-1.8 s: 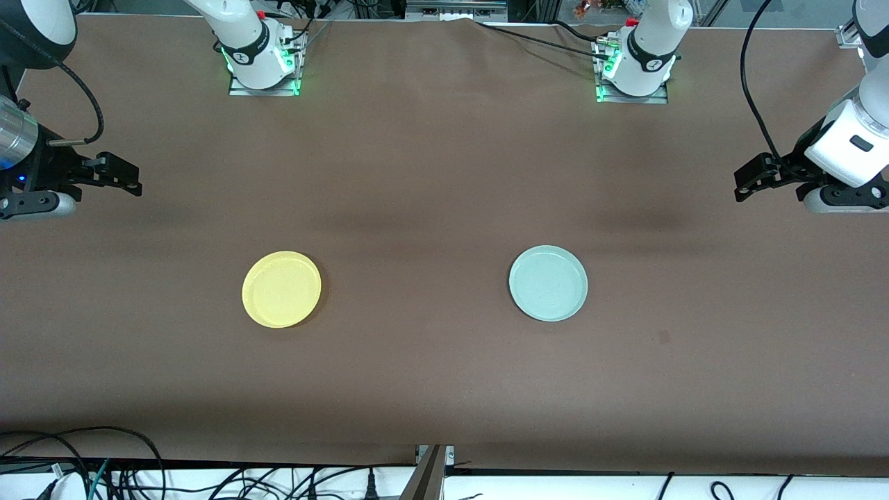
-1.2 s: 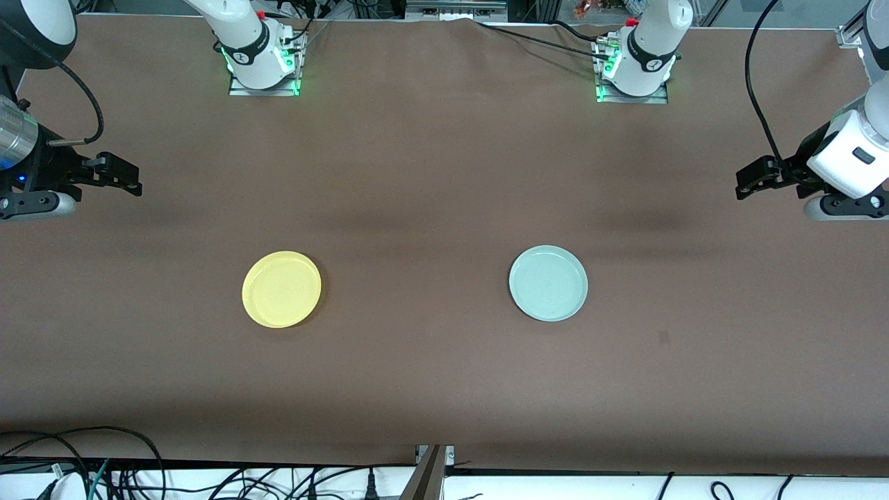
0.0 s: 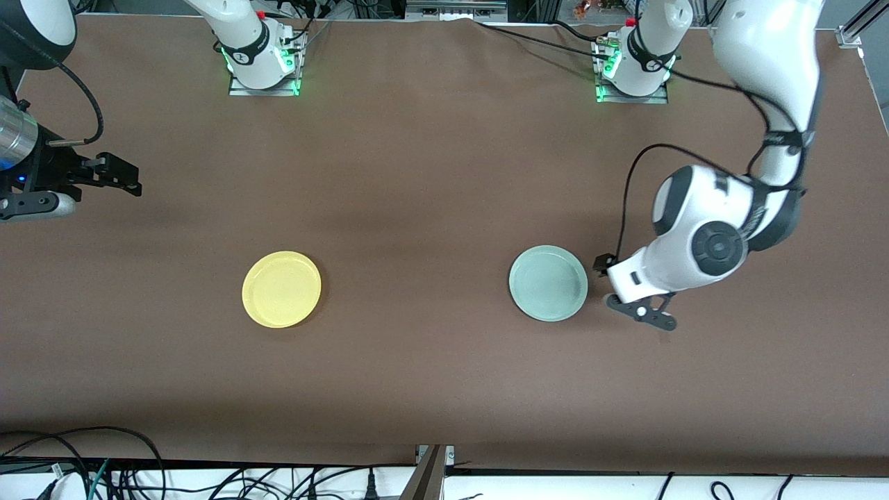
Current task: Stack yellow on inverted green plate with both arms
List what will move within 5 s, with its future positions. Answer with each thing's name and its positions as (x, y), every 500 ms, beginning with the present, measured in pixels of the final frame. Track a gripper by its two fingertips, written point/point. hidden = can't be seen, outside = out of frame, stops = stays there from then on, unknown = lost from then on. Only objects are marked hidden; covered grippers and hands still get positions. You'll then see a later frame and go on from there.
yellow plate: (282, 289) (282, 289) (282, 289) (282, 289) (282, 289) (282, 289) (283, 289) (284, 299) (274, 312) (269, 320) (313, 318)
pale green plate: (549, 283) (549, 283) (545, 282) (562, 288) (578, 295) (585, 294) (574, 281) (551, 267) (529, 262) (518, 265) hidden
robot's left gripper: (603, 272)/(643, 287) (574, 285)/(607, 301) (575, 290)/(585, 295) (580, 294)/(581, 295) (624, 302)/(625, 302) (628, 316)/(629, 317) (597, 287)/(598, 288) (550, 255)/(550, 254) (500, 237)/(513, 238) (440, 241)/(478, 244) (539, 289)/(585, 282)
robot's right gripper: (82, 196)/(137, 192) (81, 204)/(134, 201) (95, 212)/(147, 208) (154, 254)/(197, 250) (201, 296)/(239, 292) (232, 304)/(267, 301) (239, 303)/(258, 302) (247, 302)/(248, 302) (237, 308)/(238, 308) (218, 307)/(219, 308) (269, 303)/(270, 303)

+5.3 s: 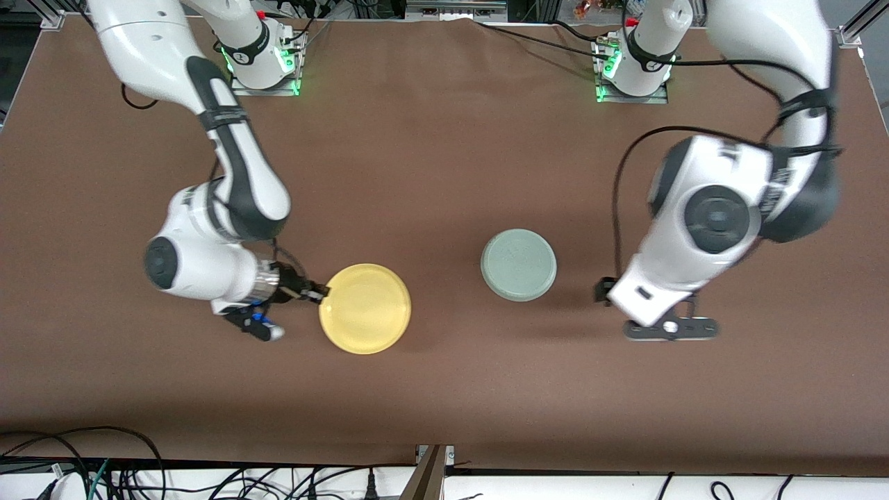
yellow plate: (365, 308) (442, 279) (520, 250) stops
robot's left gripper: (608, 299)/(659, 298) (704, 249)/(763, 250) (769, 207)/(828, 209) (756, 198)/(812, 200) (751, 198)/(807, 200) (756, 198)/(812, 200) (754, 197)/(811, 199) (749, 197)/(806, 199) (745, 195)/(802, 198) (736, 193)/(793, 198) (735, 192)/(792, 197)
robot's right gripper: (325, 291)/(326, 291) (432, 264)/(433, 265) (482, 233)/(483, 233) (485, 240)/(486, 240) (487, 237)/(488, 238) (481, 239)/(494, 245) (455, 250)/(486, 266) (365, 259)/(396, 283) (249, 255)/(283, 280) (172, 259)/(208, 280) (137, 220)/(184, 233)

